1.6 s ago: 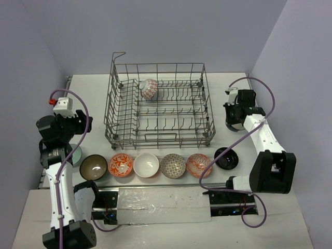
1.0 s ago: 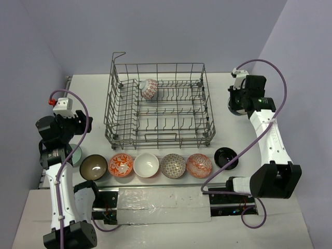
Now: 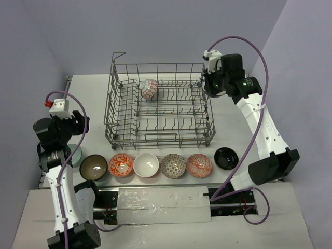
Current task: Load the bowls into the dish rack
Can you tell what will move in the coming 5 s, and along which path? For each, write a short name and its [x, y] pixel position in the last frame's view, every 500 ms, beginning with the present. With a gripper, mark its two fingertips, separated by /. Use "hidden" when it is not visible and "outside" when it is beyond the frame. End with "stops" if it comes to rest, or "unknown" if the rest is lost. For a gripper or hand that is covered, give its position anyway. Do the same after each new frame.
teal and white bowl: [214, 86] [199, 85] [184, 85] [173, 84] [163, 83] [159, 79] [158, 77] [158, 76] [161, 77] stops
robot's left gripper: [76, 118]/[89, 118] [73, 119]/[85, 118] [71, 120]/[83, 119] [68, 122]/[81, 120] [67, 123]/[79, 120] [67, 124]/[79, 121] [62, 125]/[79, 121] [57, 125]/[77, 120] stops
robot's right gripper: [205, 87]/[206, 87] [191, 85]/[192, 85] [179, 84]/[179, 83] [168, 82]/[168, 82] [162, 80]/[162, 80] [162, 77]/[162, 77] [162, 75]/[162, 75] [162, 71]/[162, 71] [165, 70]/[165, 70] [165, 74]/[165, 74] [163, 76]/[163, 76]

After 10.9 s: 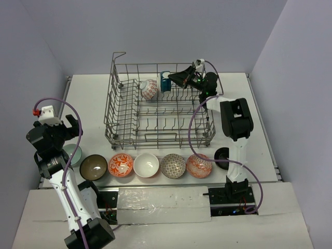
teal and white bowl: [164, 82] [163, 81] [163, 81] [164, 81] [167, 88] [170, 102] stops
robot's right gripper: [168, 76]/[168, 76] [167, 74]/[167, 75] [167, 74]/[167, 75] [167, 74]/[167, 75] [171, 74]/[171, 77] [171, 78]/[171, 78] [169, 73]/[171, 74] [174, 94]/[176, 91] [172, 113]/[174, 108] [169, 104]/[171, 99] [168, 105]/[170, 100]

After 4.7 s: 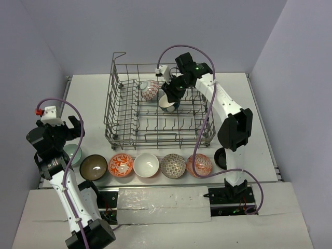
teal and white bowl: [169, 102] [169, 102] [169, 102] [169, 102] [170, 102] [170, 102] [170, 100] [169, 98] [163, 97] [152, 98] [138, 99]
robot's right gripper: [168, 102]/[171, 97] [167, 106]/[170, 101] [168, 110]/[170, 105] [169, 111]/[171, 107] [168, 109]/[168, 108] [168, 108]/[168, 108] [166, 106]/[167, 105] [165, 102]/[165, 101] [159, 99]/[159, 99] [148, 98]/[148, 98] [134, 94]/[134, 93]

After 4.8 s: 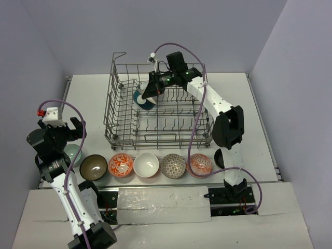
teal and white bowl: [145, 99] [130, 99] [127, 100] [126, 106] [121, 112] [122, 117] [125, 115] [126, 115] stops
robot's right gripper: [141, 97]/[141, 97] [129, 94]/[129, 94] [127, 94]/[127, 95] [123, 101]/[123, 101] [119, 106]/[119, 106] [122, 112]/[122, 113] [128, 110]/[128, 110] [128, 110]/[129, 110] [131, 108]/[131, 108] [132, 106]/[132, 106] [130, 104]/[131, 105]

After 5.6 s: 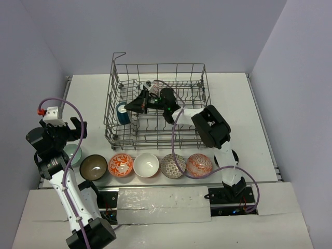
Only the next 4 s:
robot's right gripper: [124, 108]/[124, 108] [125, 112]/[125, 113] [132, 112]/[132, 113] [136, 106]/[137, 106] [133, 104]/[135, 104] [128, 110]/[129, 110] [123, 112]/[126, 111] [123, 116]/[125, 116] [122, 116]/[124, 115]

